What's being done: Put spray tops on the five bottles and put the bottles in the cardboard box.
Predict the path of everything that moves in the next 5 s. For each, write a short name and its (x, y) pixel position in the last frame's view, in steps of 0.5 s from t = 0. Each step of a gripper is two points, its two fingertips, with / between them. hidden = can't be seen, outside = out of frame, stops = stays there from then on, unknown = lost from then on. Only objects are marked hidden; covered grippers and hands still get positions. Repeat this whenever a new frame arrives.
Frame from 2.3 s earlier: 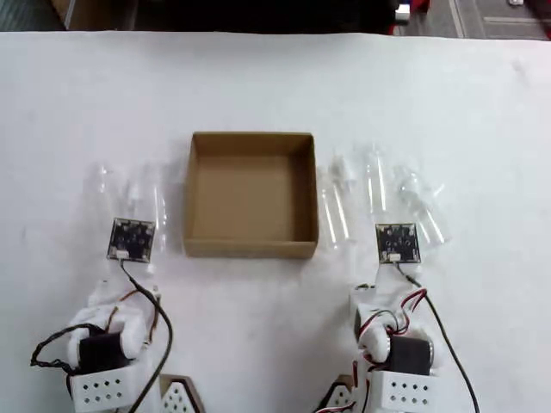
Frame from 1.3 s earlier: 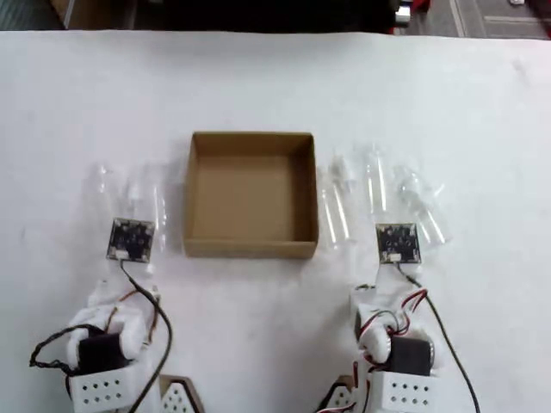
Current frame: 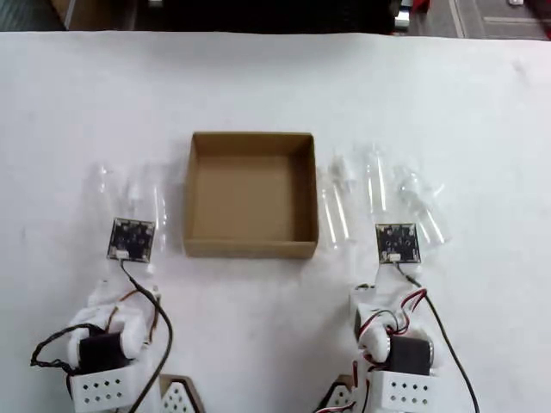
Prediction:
white spray top: (133, 198) (133, 198) (133, 198) (133, 198) (133, 198) (133, 198) (133, 198) (133, 198) (133, 198) (130, 207) (128, 223)
left gripper: (134, 263)/(140, 264) (134, 263)/(140, 264) (134, 263)/(140, 264) (134, 263)/(140, 264) (134, 263)/(140, 264) (134, 263)/(140, 264) (134, 263)/(140, 264) (134, 263)/(140, 264) (134, 263)/(140, 264) (123, 252)/(130, 253) (101, 233)/(108, 234)
right gripper: (382, 281)/(388, 281) (382, 281)/(388, 281) (382, 281)/(388, 281) (382, 281)/(388, 281) (382, 281)/(388, 281) (370, 281)/(376, 280) (356, 281)/(362, 280) (358, 281)/(364, 280) (364, 281)/(370, 280) stops

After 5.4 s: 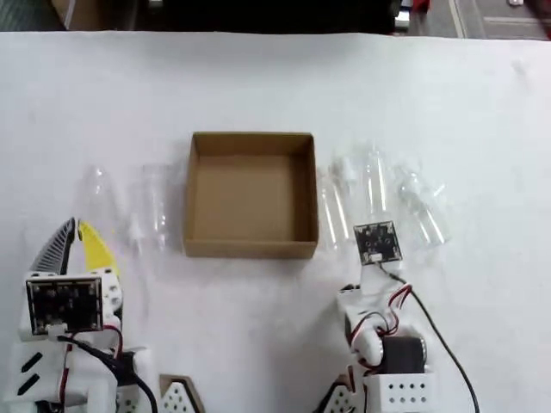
left gripper: (73, 218)/(80, 219) (87, 210)/(94, 214) (127, 182)/(134, 185) (163, 173)/(170, 175) (180, 180)/(187, 182) (179, 175)/(186, 177) stops
right gripper: (365, 281)/(371, 280) (365, 281)/(371, 280) (365, 281)/(371, 280) (365, 281)/(371, 280) (365, 281)/(371, 280) (365, 281)/(371, 280) (410, 257)/(416, 258) (405, 265)/(411, 264) (408, 272)/(414, 271) (425, 275)/(431, 275) (436, 275)/(442, 276)

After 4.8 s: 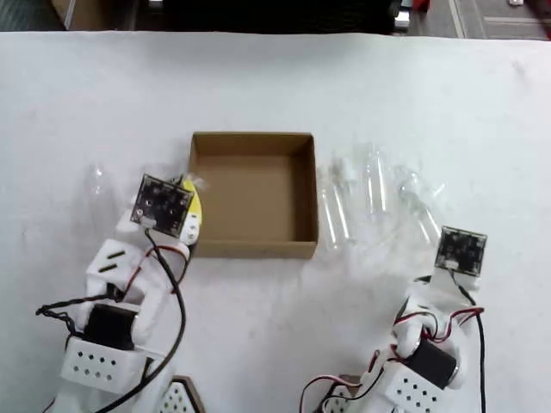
right gripper: (440, 276)/(446, 278) (431, 275)/(437, 275) (426, 280)/(432, 280) (419, 277)/(425, 277) (418, 277)/(424, 277) (415, 277)/(421, 276) (418, 247)/(425, 247) (422, 198)/(437, 197) (414, 169)/(443, 162) (398, 175)/(431, 165) (400, 188)/(432, 176)

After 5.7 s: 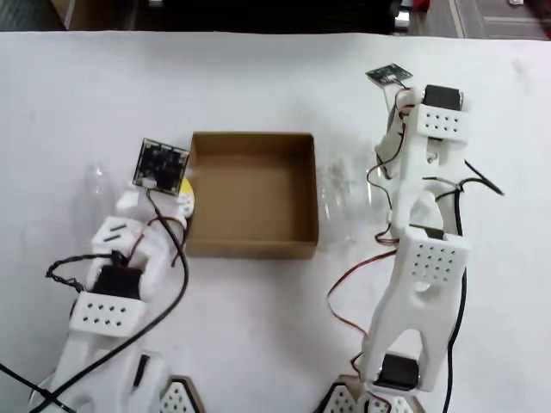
clear plastic bottle: (424, 213) (425, 204) (425, 198) hidden hidden hidden (285, 135) (261, 122) (279, 133) (288, 138) (292, 140)
left gripper: (173, 172)/(179, 174) (173, 172)/(179, 174) (173, 172)/(179, 174) (173, 172)/(179, 174) (173, 172)/(179, 174) (173, 172)/(179, 174) (167, 170)/(173, 172) (147, 166)/(154, 167) stops
right gripper: (403, 205)/(433, 192) (407, 192)/(430, 182) (419, 161)/(438, 154) (422, 121)/(443, 115) (379, 116)/(401, 106) (313, 121)/(335, 107) (254, 111)/(275, 96) (232, 97)/(251, 85) (272, 101)/(289, 98) (283, 103)/(300, 101) (284, 104)/(300, 101)

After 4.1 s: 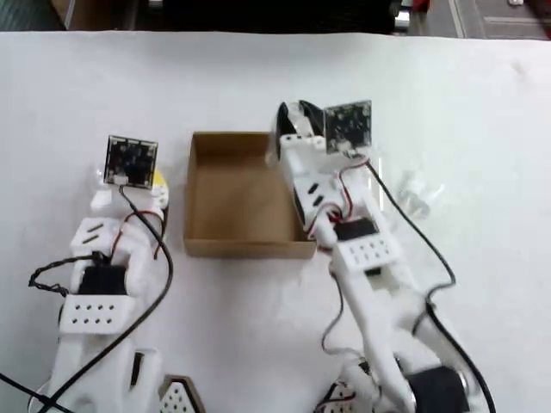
clear plastic bottle: (285, 136) (289, 138) (293, 140) (294, 146) (294, 147) (294, 147) (296, 148) (295, 152) stops
right gripper: (283, 102)/(300, 101) (283, 103)/(300, 101) (284, 104)/(300, 102) (285, 112)/(300, 109) (284, 111)/(300, 108) (283, 110)/(300, 108) (285, 115)/(307, 108) (281, 118)/(307, 108) (352, 116)/(399, 117) (413, 133)/(474, 141) (431, 211)/(481, 212)

